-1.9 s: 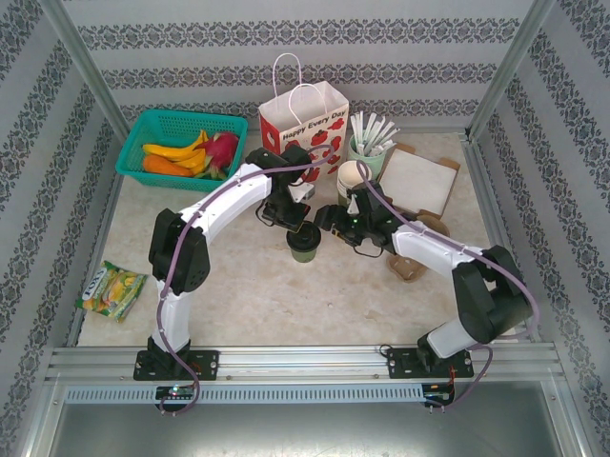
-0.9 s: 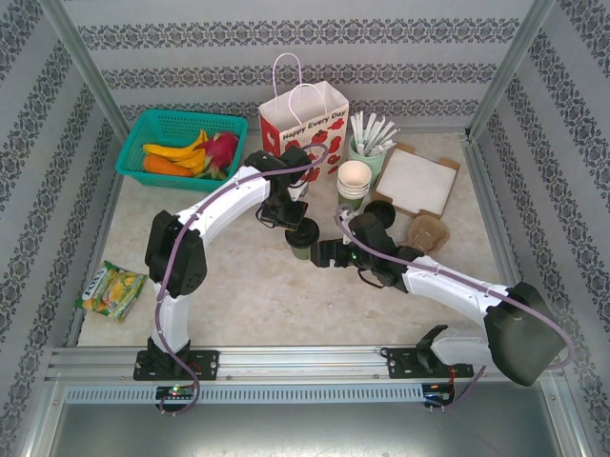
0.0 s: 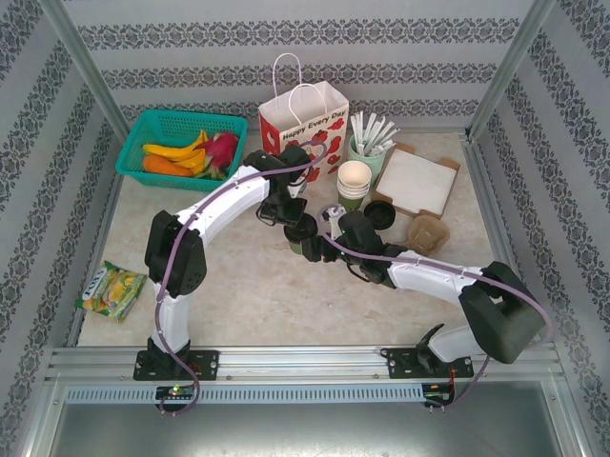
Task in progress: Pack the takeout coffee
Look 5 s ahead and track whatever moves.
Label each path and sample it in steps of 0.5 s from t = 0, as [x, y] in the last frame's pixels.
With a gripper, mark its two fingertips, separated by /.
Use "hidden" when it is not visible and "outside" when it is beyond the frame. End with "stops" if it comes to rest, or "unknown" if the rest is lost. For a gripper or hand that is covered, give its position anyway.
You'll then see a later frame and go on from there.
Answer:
robot's right gripper: [305, 243]/[326, 236] [301, 247]/[324, 239] [297, 238]/[321, 229] [296, 240]/[319, 231] [318, 220]/[335, 223] [307, 221]/[319, 225] [305, 224]/[314, 227] [305, 220]/[324, 225] [308, 223]/[329, 226] [309, 228]/[327, 231] [307, 229]/[325, 231]

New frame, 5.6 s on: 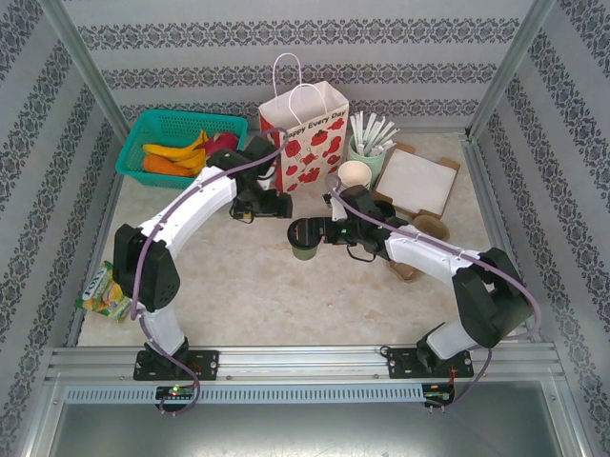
green coffee cup with black lid: [304, 239] [304, 239] [304, 238] [330, 236] [374, 233] [399, 219] [402, 199] [397, 184] stops
brown cardboard cup carrier: [418, 248] [418, 248] [418, 248] [418, 248] [418, 248] [427, 250] stops
white napkins on cardboard tray: [417, 182] [417, 182] [417, 182] [417, 182] [417, 182] [417, 182] [420, 174] [424, 167] stops
robot's left gripper: [254, 217]/[284, 217] [241, 230]/[274, 223] [246, 234]/[278, 226] [246, 233]/[278, 225] [244, 224]/[276, 215] [246, 221]/[278, 212] [246, 183]/[278, 172] [247, 148]/[278, 135] [250, 139]/[281, 125] [249, 132]/[278, 116] [263, 131]/[275, 124]
robot's right gripper: [300, 233]/[325, 232] [292, 230]/[319, 223] [292, 236]/[319, 229] [298, 235]/[321, 230] [364, 224]/[388, 229] [400, 212]/[425, 224] [395, 185]/[417, 196] [390, 168]/[413, 180] [390, 165]/[415, 178] [399, 163]/[427, 177] [416, 187]/[449, 203]

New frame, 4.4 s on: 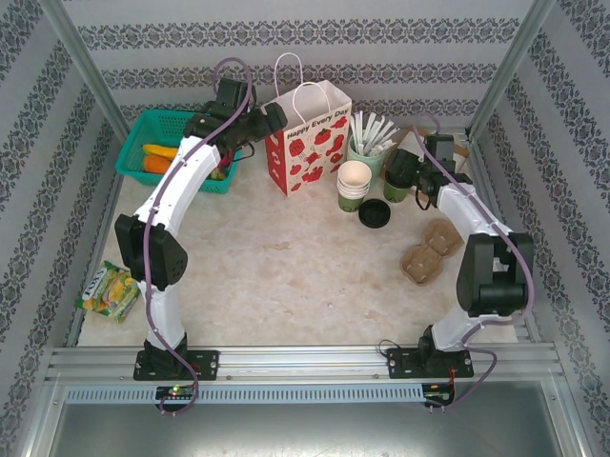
red and white paper bag: [307, 136] [307, 136] [301, 153] [298, 186] [297, 223] [283, 215] stops
brown cardboard cup carrier: [432, 251] [432, 251] [432, 251] [429, 252] [425, 252] [395, 263] [395, 264] [395, 264] [397, 249] [400, 235] [402, 220]
robot's left gripper: [248, 136]/[278, 120] [260, 130]/[278, 120] [266, 131]/[266, 131] [242, 178]/[242, 178] [233, 200]/[258, 188] [233, 189]/[264, 178] [225, 180]/[257, 172] [220, 180]/[253, 171] [218, 179]/[252, 172] [201, 155]/[236, 155] [244, 137]/[268, 145]
robot's right gripper: [395, 161]/[423, 174] [412, 183]/[444, 198] [422, 210]/[455, 227] [401, 233]/[430, 251] [369, 257]/[398, 273] [335, 241]/[363, 257] [387, 259]/[408, 265] [388, 266]/[401, 268] [394, 265]/[395, 265] [402, 242]/[403, 243] [404, 222]/[405, 222]

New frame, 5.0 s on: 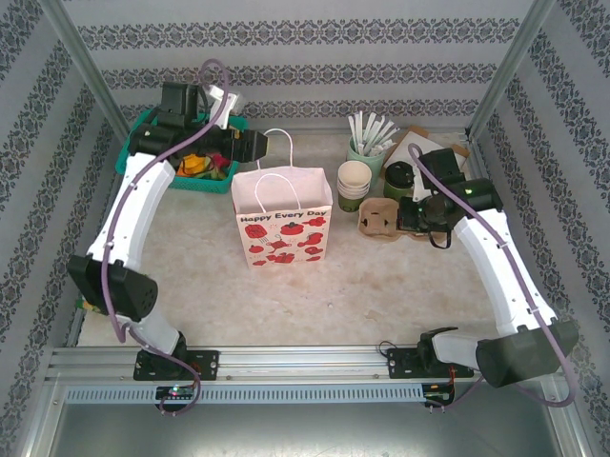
red and white paper bag: [283, 215] [285, 216] [290, 218] [298, 221] [301, 225] [306, 230] [308, 231] [312, 229] [316, 227] [323, 225] [326, 226]
brown cardboard cup carrier: [402, 220] [386, 191] [339, 156] [299, 158] [301, 170] [302, 173] [302, 173] [305, 172] [315, 178] [324, 193] [327, 202]
robot's left gripper: [244, 137]/[268, 145] [272, 139]/[272, 139] [282, 143]/[282, 143] [281, 142]/[281, 142] [274, 143]/[288, 141] [234, 166]/[257, 169] [272, 206]/[290, 216] [289, 203]/[296, 208] [296, 215]/[296, 216] [301, 213]/[301, 213] [298, 186]/[310, 212]
robot's right gripper: [404, 222]/[405, 222] [395, 201]/[396, 202] [339, 156]/[340, 156] [305, 161]/[305, 161] [305, 175]/[305, 175] [306, 179]/[307, 180] [307, 178]/[307, 178] [309, 178]/[310, 178] [318, 181]/[318, 181] [326, 195]/[327, 195] [329, 203]/[329, 203]

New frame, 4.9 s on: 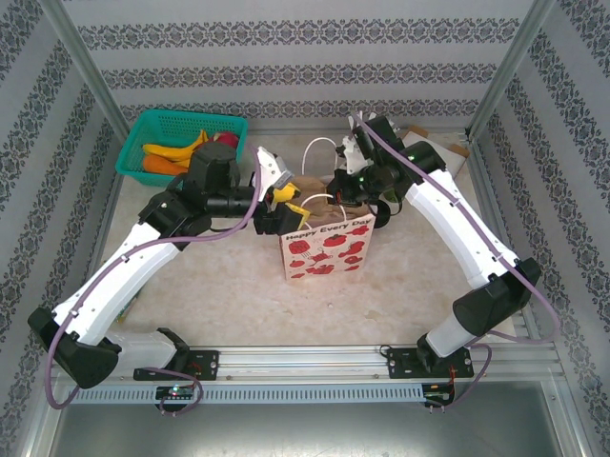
brown cardboard cup carrier: [327, 201] [329, 206] [330, 211] [331, 216] [331, 216] [332, 215] [333, 214] [333, 214] [333, 214] [332, 216] [331, 222]
robot's left gripper: [300, 195]/[309, 215] [281, 134]/[311, 148] [315, 144]/[322, 148] [315, 148]/[316, 148] [301, 152]/[315, 158] [282, 184]/[296, 194] [296, 195]/[308, 204] [307, 201]/[309, 202] [305, 229]/[305, 229] [315, 232]/[315, 233] [326, 217]/[326, 218]
robot's right gripper: [329, 201]/[329, 201] [329, 207]/[330, 207] [330, 208]/[331, 208] [336, 219]/[337, 219] [336, 221]/[337, 221] [336, 218]/[336, 218] [335, 215]/[336, 215] [334, 216]/[335, 216] [332, 215]/[333, 215] [333, 218]/[334, 218] [335, 231]/[336, 231]

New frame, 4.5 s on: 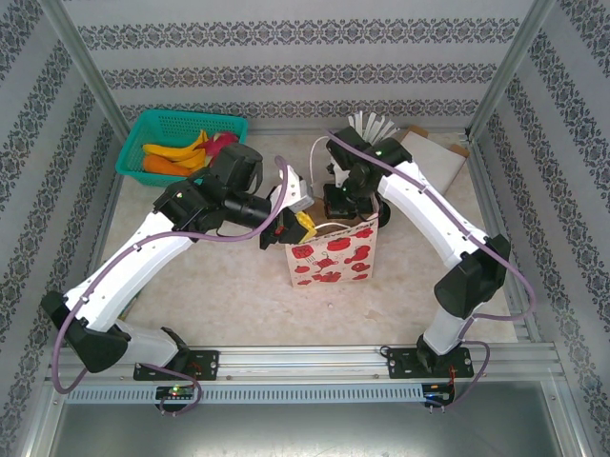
red and white paper bag: [333, 232] [333, 231] [333, 230] [334, 229] [334, 227] [335, 223] stops
brown cardboard cup carrier: [332, 216] [331, 222] [331, 228] [331, 233] [331, 234] [331, 236] [331, 238] [330, 238] hidden hidden hidden
robot's left gripper: [315, 233]/[315, 233] [326, 217]/[326, 218] [304, 177]/[315, 202] [308, 157]/[319, 166] [315, 156]/[316, 156] [308, 151]/[308, 151] [302, 147]/[302, 147] stops
robot's right gripper: [333, 218]/[334, 218] [335, 231]/[336, 231] [334, 236]/[334, 236] [331, 236]/[332, 236] [335, 237]/[335, 237] [334, 241]/[335, 240] [334, 246]/[335, 246] [329, 242]/[332, 242] [322, 240]/[340, 238] [332, 242]/[333, 242] [337, 253]/[338, 253]

